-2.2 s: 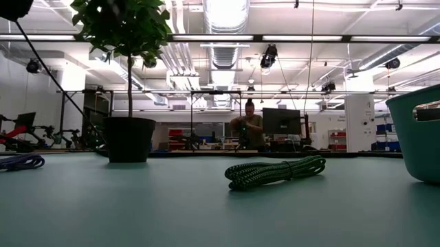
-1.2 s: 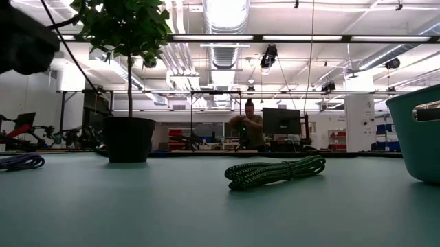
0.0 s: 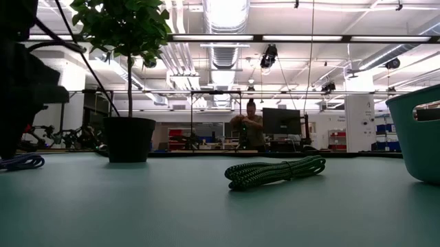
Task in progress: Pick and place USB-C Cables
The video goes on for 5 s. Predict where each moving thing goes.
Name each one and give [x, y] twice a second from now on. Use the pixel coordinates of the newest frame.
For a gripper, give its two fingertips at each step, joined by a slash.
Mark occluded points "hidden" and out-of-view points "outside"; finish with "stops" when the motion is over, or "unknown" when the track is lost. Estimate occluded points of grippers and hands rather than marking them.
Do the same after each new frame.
purple coiled cable: [18, 163] [18, 163] [17, 163] [22, 159] [57, 110] [145, 43] [194, 14] [225, 3] [258, 4] [274, 8] [281, 5]
robot's left gripper: outside/[6, 142] outside/[4, 153] outside/[1, 157] outside [57, 101]/[58, 100] [185, 8]/[186, 6] outside outside outside outside outside

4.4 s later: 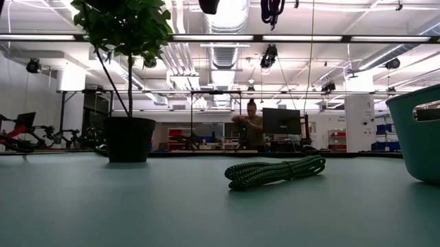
purple coiled cable: [272, 8] [279, 6] [287, 4] [296, 2] [303, 3] [309, 5] [315, 7] [348, 11] [396, 16] [420, 29] [425, 37]
robot's right gripper: outside outside outside outside outside outside outside [322, 8]/[322, 8] [420, 25]/[420, 25] outside outside

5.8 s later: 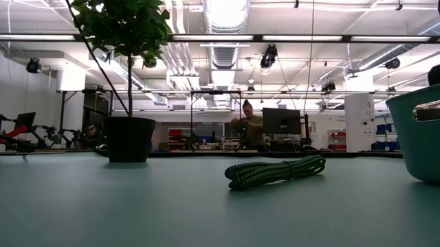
green braided coiled cable: [275, 172] [275, 172] [275, 172] [275, 172] [275, 172] [275, 172] [275, 172] [275, 172] [275, 172] [275, 172] [275, 147]
robot's right gripper: outside outside outside outside outside [344, 20]/[337, 23] [292, 49]/[284, 52] [280, 82]/[270, 83] [285, 147]/[274, 145] [278, 176]/[267, 172] [274, 184]/[273, 183]

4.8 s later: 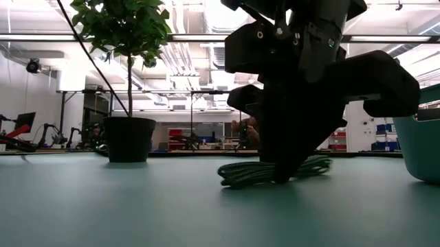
green braided coiled cable: [274, 172] [276, 111] [278, 57] [281, 34] [280, 19] [290, 15] [311, 14] [358, 16] [408, 25] [433, 62] [428, 79]
robot's right gripper: [279, 192]/[270, 188] [269, 148]/[269, 148] [263, 47]/[263, 47] outside outside outside outside outside outside outside outside

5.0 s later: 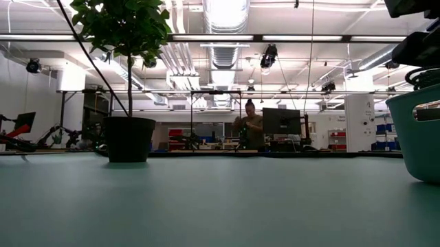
green braided coiled cable: [428, 79] [430, 110] [432, 113] hidden hidden hidden hidden hidden hidden hidden hidden
robot's right gripper: outside outside outside outside outside outside outside outside outside outside [350, 1]/[347, 2]

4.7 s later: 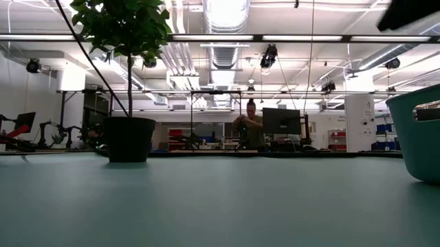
robot's left gripper: outside outside outside outside outside [130, 21]/[130, 21] [110, 19]/[110, 19] [108, 25]/[108, 25] [108, 29]/[108, 29] [108, 45]/[108, 45] [109, 48]/[109, 48]
robot's right gripper: [394, 28]/[387, 29] [323, 12]/[321, 13] [307, 25]/[306, 25] [312, 24]/[311, 24] [312, 27]/[312, 27] [321, 34]/[321, 34] [332, 31]/[332, 31] [345, 28]/[344, 29] [345, 39]/[344, 40] [344, 43]/[344, 43] [341, 56]/[341, 57]

